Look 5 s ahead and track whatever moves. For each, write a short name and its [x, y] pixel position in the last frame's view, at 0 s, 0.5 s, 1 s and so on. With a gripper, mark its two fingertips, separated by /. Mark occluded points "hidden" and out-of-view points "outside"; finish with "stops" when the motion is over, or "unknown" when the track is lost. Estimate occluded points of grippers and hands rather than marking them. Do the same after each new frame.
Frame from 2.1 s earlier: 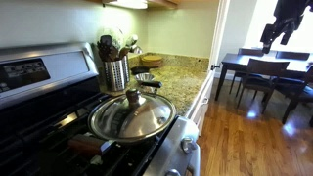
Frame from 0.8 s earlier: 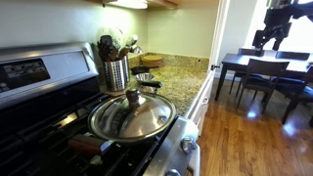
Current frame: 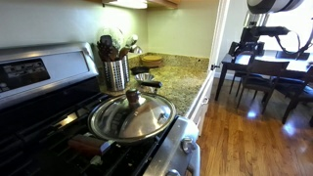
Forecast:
gripper: [249, 63]/[233, 64] [248, 64]/[231, 64] [237, 81]/[222, 79] [236, 86]/[220, 83] [234, 92]/[219, 89] [228, 98]/[214, 94] [224, 101]/[211, 96] [225, 102]/[211, 98] [221, 106]/[208, 101] [218, 107]/[206, 102] [212, 104]/[205, 102]

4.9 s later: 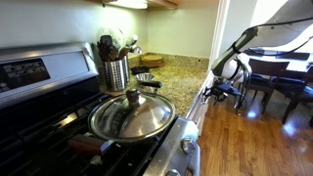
gripper: [213, 105]/[205, 102] [209, 103]/[206, 101] [210, 102]/[209, 102] [225, 108]/[224, 108] [250, 121]/[249, 121] [240, 113]/[232, 114] [236, 102]/[222, 100] [228, 95]/[214, 90] [222, 97]/[208, 92] [221, 102]/[207, 97] [223, 105]/[208, 101]

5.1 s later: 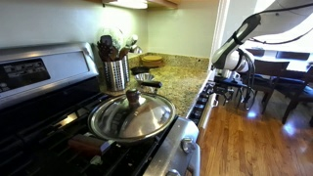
wooden spice drawer with white front: [204, 104] [206, 106] [208, 108] [211, 111] stops
gripper: [223, 105]/[208, 101] [227, 105]/[212, 103] [235, 106]/[220, 107] [239, 103]/[223, 104] [225, 87]/[210, 86] [226, 92]/[212, 92] [236, 98]/[221, 99] [235, 105]/[220, 106] [239, 104]/[224, 105] [245, 101]/[229, 102] [244, 100]/[228, 99]

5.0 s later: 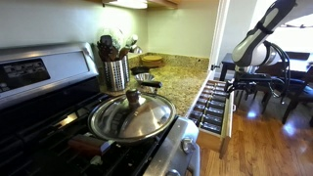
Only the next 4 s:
wooden spice drawer with white front: [212, 112] [212, 112] [212, 112] [212, 112] [212, 112] [212, 112] [214, 113] [222, 116] [234, 120]
gripper: [244, 100]/[228, 99] [244, 100]/[228, 99] [244, 100]/[228, 99] [244, 100]/[228, 99] [244, 100]/[228, 99] [243, 103]/[227, 102] [245, 105]/[229, 105] [258, 105]/[243, 109] [280, 107]/[266, 115]

